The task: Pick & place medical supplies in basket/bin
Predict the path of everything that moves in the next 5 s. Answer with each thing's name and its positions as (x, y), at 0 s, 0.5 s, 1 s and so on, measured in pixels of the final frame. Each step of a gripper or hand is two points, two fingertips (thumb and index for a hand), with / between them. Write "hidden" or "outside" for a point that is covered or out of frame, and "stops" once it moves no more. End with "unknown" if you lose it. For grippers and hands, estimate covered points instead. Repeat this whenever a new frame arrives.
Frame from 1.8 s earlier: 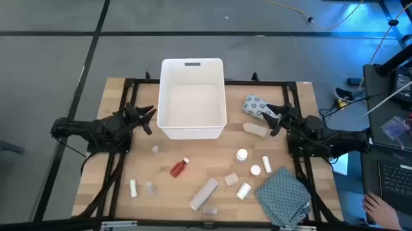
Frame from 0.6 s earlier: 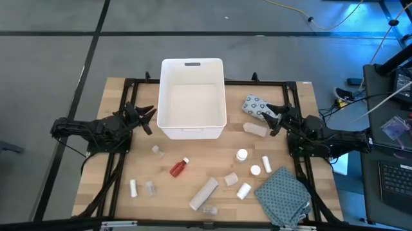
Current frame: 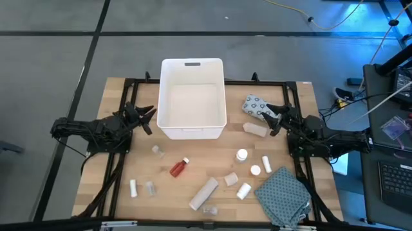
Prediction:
robot's left gripper: (154, 106)/(156, 109) (154, 106)/(156, 109) (154, 106)/(156, 109) (154, 106)/(156, 109) (154, 106)/(156, 109) (153, 105)/(155, 108) (153, 105)/(156, 108) (143, 93)/(149, 98) (155, 96)/(160, 105) (183, 115)/(185, 127) (192, 133)/(195, 146)
robot's right gripper: (262, 112)/(266, 104) (262, 112)/(266, 104) (262, 112)/(266, 104) (262, 112)/(266, 104) (262, 111)/(266, 105) (269, 104)/(272, 99) (270, 102)/(273, 97) (272, 100)/(276, 96) (273, 98)/(277, 95) (266, 106)/(270, 100) (261, 120)/(262, 112)

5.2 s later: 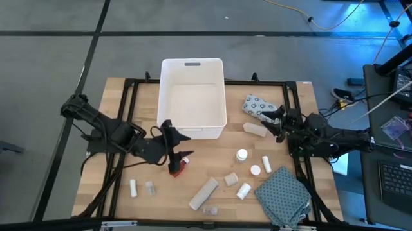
medium beige bandage roll: (255, 130) (255, 130) (255, 130) (255, 130) (253, 118) (236, 96) (202, 85) hidden hidden hidden (207, 112)
passer-by's hand: outside outside outside outside outside outside outside (71, 16)/(67, 19) (2, 56)/(0, 61) outside outside
robot's left gripper: (190, 140)/(193, 152) (178, 138)/(182, 149) (169, 137)/(172, 148) (153, 114)/(158, 124) (143, 105)/(148, 113) stops
robot's right gripper: (261, 121)/(262, 112) (256, 127)/(260, 118) (252, 134)/(255, 124) (252, 133)/(254, 126) (250, 127)/(251, 123) (232, 86)/(235, 82) (196, 90)/(198, 86) (199, 107)/(199, 103) (204, 114)/(205, 110) (205, 116)/(205, 108) (196, 107)/(197, 96)

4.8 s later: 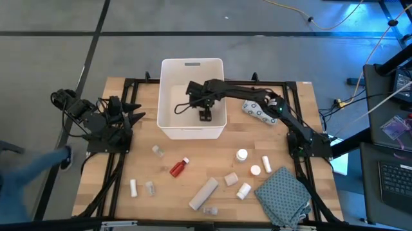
long beige bandage roll: (203, 194) (203, 194) (203, 194) (203, 194) (203, 194) (204, 196) (201, 184) (190, 129) (191, 75) hidden (202, 85)
operator's right hand: outside outside outside outside outside outside outside outside (211, 229)/(212, 223) (213, 214)/(213, 203) (211, 214)/(213, 203)
robot's left gripper: (142, 106)/(146, 113) (142, 106)/(146, 113) (142, 106)/(146, 113) (142, 105)/(146, 113) (144, 111)/(147, 119) stops
robot's right gripper: (203, 113)/(203, 103) (193, 106)/(194, 95) (193, 117)/(193, 105) (200, 149)/(198, 135) (204, 187)/(197, 176) (210, 196)/(202, 188) (209, 183)/(207, 180) (189, 136)/(189, 130) (191, 71)/(192, 66) (199, 79)/(199, 75) (202, 83)/(202, 79)

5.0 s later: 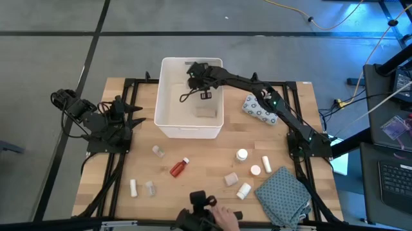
operator's right hand: (211, 214)/(213, 203) (212, 216)/(213, 206) (211, 219)/(214, 211) (209, 228)/(215, 225) outside outside outside outside outside outside outside
robot's right gripper: (202, 83)/(202, 79) (202, 86)/(201, 78) (203, 86)/(204, 77) (192, 86)/(193, 75) (183, 113)/(183, 101) (201, 170)/(200, 157) (226, 186)/(227, 172) (234, 183)/(232, 171) (233, 186)/(229, 176) (231, 180)/(229, 173) (215, 167)/(214, 161)

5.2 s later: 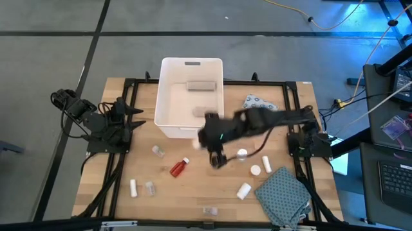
medium beige bandage roll: (205, 112) (205, 112) (205, 112) (206, 110) (206, 106) (206, 104) stops
short beige bandage roll: (198, 143) (188, 102) (189, 101) hidden hidden hidden hidden hidden hidden hidden (205, 110)
robot's right gripper: (199, 145)/(199, 139) (186, 97)/(186, 92) (188, 112)/(188, 108) (201, 118)/(201, 114) (205, 107)/(205, 103) (205, 111)/(205, 106) (207, 113)/(207, 105) (202, 112)/(204, 100) (199, 110)/(201, 97) (211, 134)/(212, 119) (233, 173)/(233, 156)

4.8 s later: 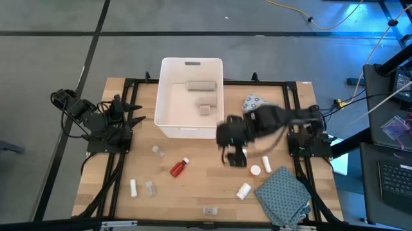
white-capped pill bottle: (241, 156) hidden hidden hidden hidden hidden (206, 121) (189, 91) (188, 87) (193, 94) (194, 94)
robot's right gripper: (226, 158)/(226, 141) (242, 171)/(246, 155) (241, 160)/(246, 147) (238, 158)/(244, 146) (239, 160)/(244, 149) (233, 158)/(236, 151) (210, 102)/(214, 93) (185, 72)/(189, 65) (189, 90)/(191, 84) (193, 96)/(195, 90) (190, 97)/(193, 85)

